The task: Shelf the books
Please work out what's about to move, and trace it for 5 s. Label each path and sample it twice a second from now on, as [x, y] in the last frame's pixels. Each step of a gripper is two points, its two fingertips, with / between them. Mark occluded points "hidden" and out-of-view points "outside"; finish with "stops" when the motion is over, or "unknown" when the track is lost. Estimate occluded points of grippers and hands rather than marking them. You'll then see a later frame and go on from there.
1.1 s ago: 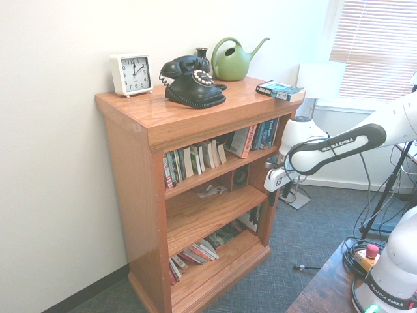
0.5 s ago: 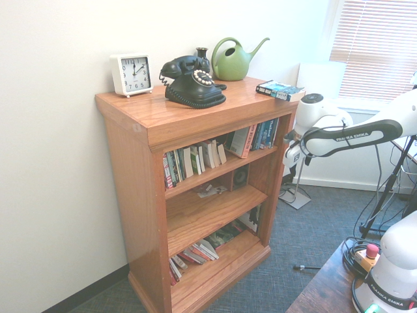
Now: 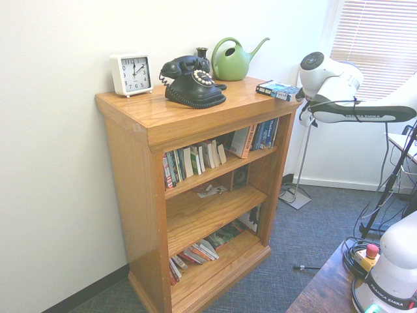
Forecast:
blue paperback book: [280, 91] [280, 91] [280, 91] [280, 91] [280, 91] [281, 90] [286, 89] [287, 102] [283, 142] [268, 153] [254, 150]
robot gripper: [311, 129]/[317, 116] [302, 110]/[305, 94] [294, 103]/[296, 85] [289, 101]/[291, 84] [288, 99]/[289, 85] [289, 95]/[290, 89] [291, 93]/[293, 87] [289, 107]/[293, 102] [284, 146]/[288, 142] [269, 157]/[274, 153] [254, 154]/[259, 150]

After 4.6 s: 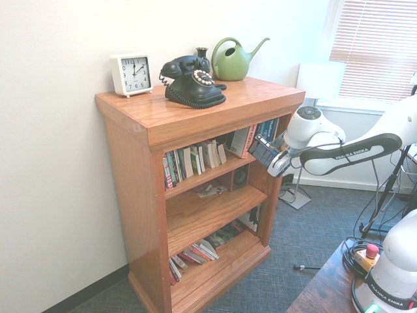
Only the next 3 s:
blue paperback book: [265, 152] [251, 150] [239, 148] [234, 146] [233, 147] stops
robot gripper: [265, 156]/[270, 152] [252, 153]/[256, 149] [240, 151]/[244, 147] [234, 149]/[239, 145] [232, 151]/[237, 147] [229, 153]/[237, 147] [225, 153]/[237, 145]

